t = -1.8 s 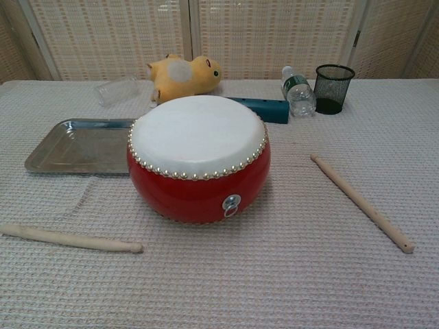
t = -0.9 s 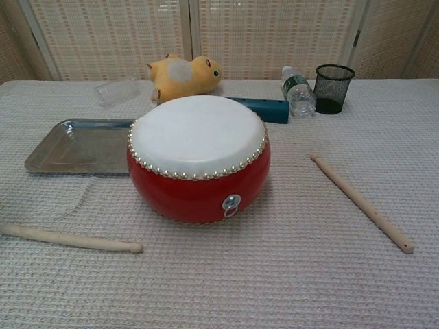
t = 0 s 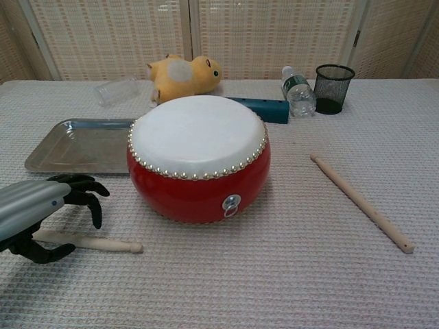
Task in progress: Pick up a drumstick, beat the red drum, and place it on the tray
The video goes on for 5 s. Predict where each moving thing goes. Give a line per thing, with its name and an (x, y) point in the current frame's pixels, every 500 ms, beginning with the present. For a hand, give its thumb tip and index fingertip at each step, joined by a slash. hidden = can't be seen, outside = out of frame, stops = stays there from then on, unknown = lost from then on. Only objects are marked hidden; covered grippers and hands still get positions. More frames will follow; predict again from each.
wooden drumstick: (70, 239) (71, 240) (72, 239) (74, 233) (67, 200) (39, 161) (31, 169) (25, 172) (20, 186) (18, 195) (20, 195)
five-fingered robot hand: (73, 247)/(98, 227) (77, 251)/(98, 236) (83, 249)/(100, 238) (85, 246)/(100, 238) (76, 214)/(89, 205) (56, 156)/(71, 147) (28, 158)/(39, 146) (10, 157)/(17, 144) (19, 156)/(32, 140) (43, 163)/(44, 148) (56, 172)/(51, 157)

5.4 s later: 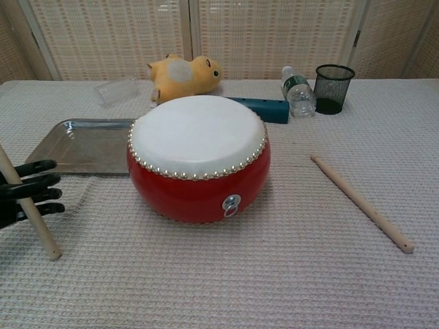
wooden drumstick: (22, 195) (22, 196) (16, 198) (12, 195) (1, 202) (1, 214) (18, 217) (7, 206) (9, 152) (44, 115) (102, 96)
five-fingered robot hand: (58, 178)/(55, 163) (54, 199)/(49, 170) (58, 217)/(44, 188) (60, 227)/(16, 210) (52, 223)/(2, 209) (53, 256)/(2, 239) (57, 263)/(4, 250) (50, 243)/(3, 243) (48, 183)/(3, 179) (66, 135)/(31, 128) (105, 112)/(83, 106)

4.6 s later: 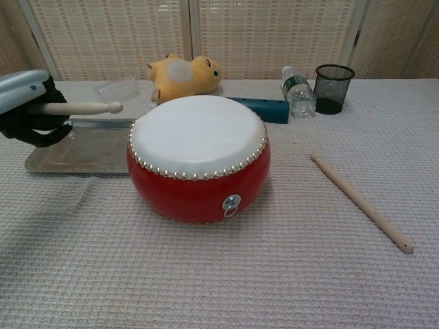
wooden drumstick: (53, 109) (114, 93) (130, 91) (132, 97) (132, 92) (132, 90) (132, 88) (132, 84) (134, 97) (133, 86) (131, 89)
five-fingered robot hand: (70, 127)/(38, 119) (114, 108)/(95, 103) (130, 107)/(114, 101) (132, 112)/(116, 106) (133, 108)/(116, 101) (132, 106)/(117, 100) (133, 103)/(118, 98) (137, 101)/(120, 95) (139, 114)/(122, 107) (144, 106)/(123, 98) (136, 107)/(118, 100)

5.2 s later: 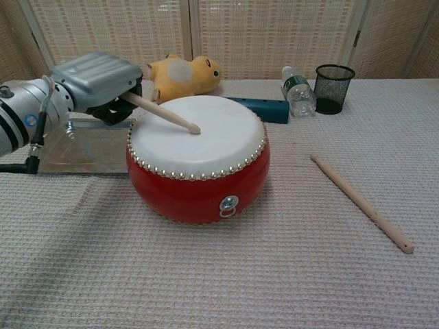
wooden drumstick: (130, 97) (126, 84) (121, 95) (110, 70) (97, 92) (97, 107) (104, 114) (107, 121) (114, 145) stops
five-fingered robot hand: (130, 112)/(114, 106) (140, 107)/(119, 97) (125, 111)/(107, 105) (121, 96)/(95, 83) (100, 109)/(84, 102) (95, 122)/(85, 115) (101, 127)/(108, 121) (103, 137)/(122, 104) (101, 134)/(121, 93) (72, 103)/(87, 59) (0, 90)/(5, 48)

